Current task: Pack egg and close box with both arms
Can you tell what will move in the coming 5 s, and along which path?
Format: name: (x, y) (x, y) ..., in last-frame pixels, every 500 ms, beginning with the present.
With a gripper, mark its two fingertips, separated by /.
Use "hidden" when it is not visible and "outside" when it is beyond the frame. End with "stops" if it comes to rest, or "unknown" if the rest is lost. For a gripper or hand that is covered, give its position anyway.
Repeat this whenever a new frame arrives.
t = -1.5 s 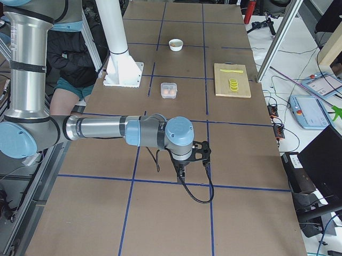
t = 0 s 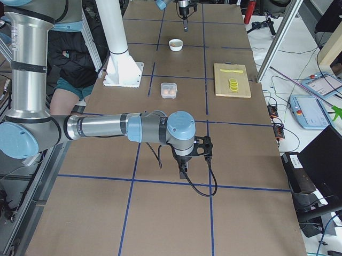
robot's left gripper: (186, 25)/(186, 29) (178, 35)/(179, 39) (176, 37)/(176, 42) (175, 39)/(176, 44) (174, 41)/(175, 46) (172, 42)/(172, 47) (171, 43)/(171, 48) (171, 44)/(171, 48) (172, 43)/(172, 47) (178, 36)/(179, 40) (182, 43)/(184, 45)
robot's right gripper: (183, 155)/(184, 174) (183, 154)/(184, 174) (183, 154)/(184, 174) (183, 154)/(184, 173) (183, 154)/(184, 173) (183, 153)/(184, 173) (183, 153)/(184, 173) (183, 153)/(184, 172) (184, 151)/(185, 171) (184, 149)/(185, 169) (186, 144)/(189, 163)

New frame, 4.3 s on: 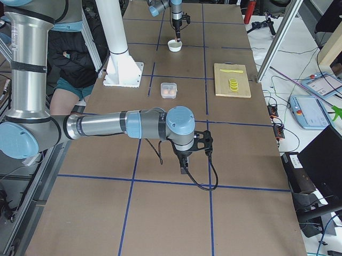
brown egg: (178, 41) (180, 46) (181, 52) (179, 63) (176, 74) (174, 80) (172, 82) (172, 85) (172, 87) hidden hidden
robot's left gripper: (176, 38)/(177, 42) (181, 38)/(183, 41) (180, 51)/(182, 53) (175, 64)/(176, 64) (175, 75)/(176, 75) (175, 81)/(176, 80) (172, 83)/(173, 83) (171, 84)/(172, 84) (171, 83)/(172, 83) (176, 79)/(177, 78) (179, 69)/(180, 69)
robot's right gripper: (184, 150)/(185, 170) (185, 145)/(187, 165) (187, 143)/(189, 162) (185, 144)/(187, 163) (186, 142)/(187, 162) (187, 142)/(188, 162) (187, 142)/(188, 161) (187, 142)/(188, 161) (187, 142)/(188, 162) (187, 139)/(188, 159) (190, 123)/(190, 141)

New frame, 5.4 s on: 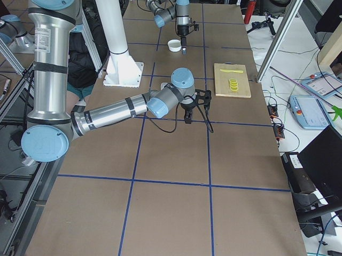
robot's left gripper: (182, 54)/(182, 57) (191, 37)/(192, 40) (200, 24)/(200, 28) (203, 20)/(202, 25) (204, 18)/(204, 23) (204, 16)/(201, 22) (204, 6)/(200, 12) (201, 4)/(196, 9) outside/(195, 1) outside outside
robot's right gripper: (193, 108)/(191, 124) (181, 101)/(180, 106) (170, 97)/(170, 97) (170, 90)/(170, 90) (170, 75)/(170, 75) (173, 58)/(173, 59) (180, 48)/(179, 59) (192, 61)/(193, 71) (201, 89)/(207, 99) (192, 127)/(199, 142) (183, 144)/(188, 162)

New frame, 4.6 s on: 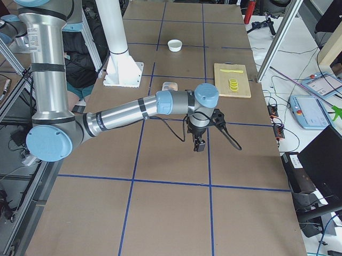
robot's right gripper: (189, 134)/(195, 150) (183, 146)/(187, 164) (179, 151)/(183, 169) (178, 155)/(180, 174) (178, 159)/(179, 178) (177, 166)/(179, 186) (182, 169)/(183, 189) (185, 167)/(185, 187) (185, 165)/(186, 185) stops

